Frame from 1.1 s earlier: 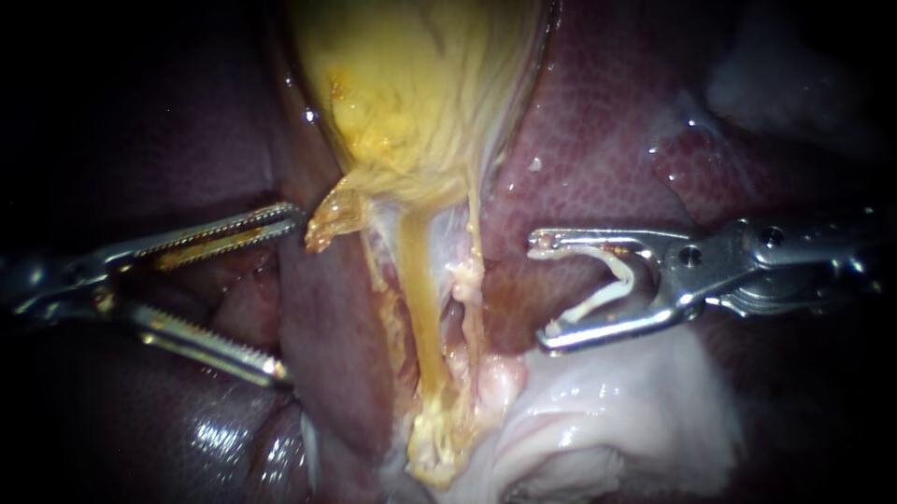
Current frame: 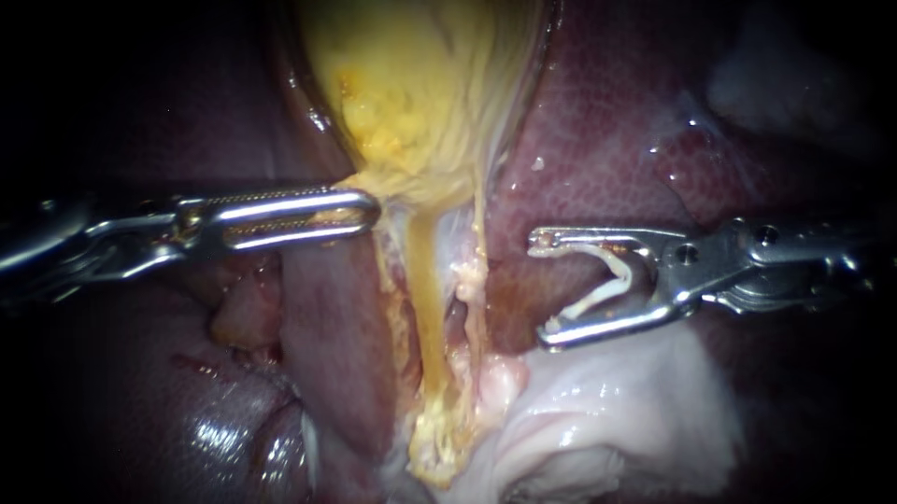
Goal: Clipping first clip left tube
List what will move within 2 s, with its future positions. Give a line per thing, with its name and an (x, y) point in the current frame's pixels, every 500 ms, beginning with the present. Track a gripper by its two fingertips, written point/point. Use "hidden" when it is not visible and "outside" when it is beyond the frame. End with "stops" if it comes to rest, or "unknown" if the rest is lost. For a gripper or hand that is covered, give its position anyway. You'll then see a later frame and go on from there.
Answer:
white surgical clip: (586, 284) (542, 306) (496, 331) (447, 362) (433, 400)
yellow gallbladder with ducts: (419, 140) (406, 133) (398, 130) stops
left gripper: (373, 203)/(377, 214) (332, 185)/(336, 196) (307, 176)/(312, 188) (308, 183)/(312, 195) (308, 176)/(313, 187)
right gripper: (531, 239)/(540, 340) (489, 266)/(498, 362) (451, 294)/(453, 385) (419, 327)/(404, 409) (387, 371)/(402, 451)

